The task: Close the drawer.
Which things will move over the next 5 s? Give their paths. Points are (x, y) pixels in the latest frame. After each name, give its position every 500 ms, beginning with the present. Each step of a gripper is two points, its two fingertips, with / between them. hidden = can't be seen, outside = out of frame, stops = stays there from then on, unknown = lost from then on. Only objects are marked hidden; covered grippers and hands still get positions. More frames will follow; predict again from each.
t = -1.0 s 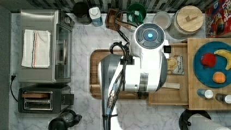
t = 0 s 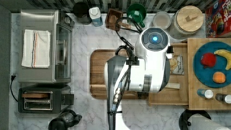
wooden drawer with black handle: (168, 74) (168, 74) (168, 74) (168, 74) (170, 74) (174, 74) (183, 74) (194, 74) (203, 74) (205, 74) (206, 74)
bag of potato chips: (168, 65) (168, 65) (168, 65) (168, 65) (170, 65) (174, 65) hidden hidden hidden hidden hidden
small pale wooden block: (170, 85) (170, 85) (170, 85) (170, 85) (171, 85) (176, 85) hidden hidden hidden hidden hidden
gripper: (146, 65)/(136, 58) (133, 65)/(117, 58) (116, 65)/(105, 64) (118, 65)/(115, 65) (134, 69)/(131, 69) (145, 70)/(142, 70) (154, 70)/(151, 71) (168, 70)/(165, 71) (177, 70)/(175, 71) stops

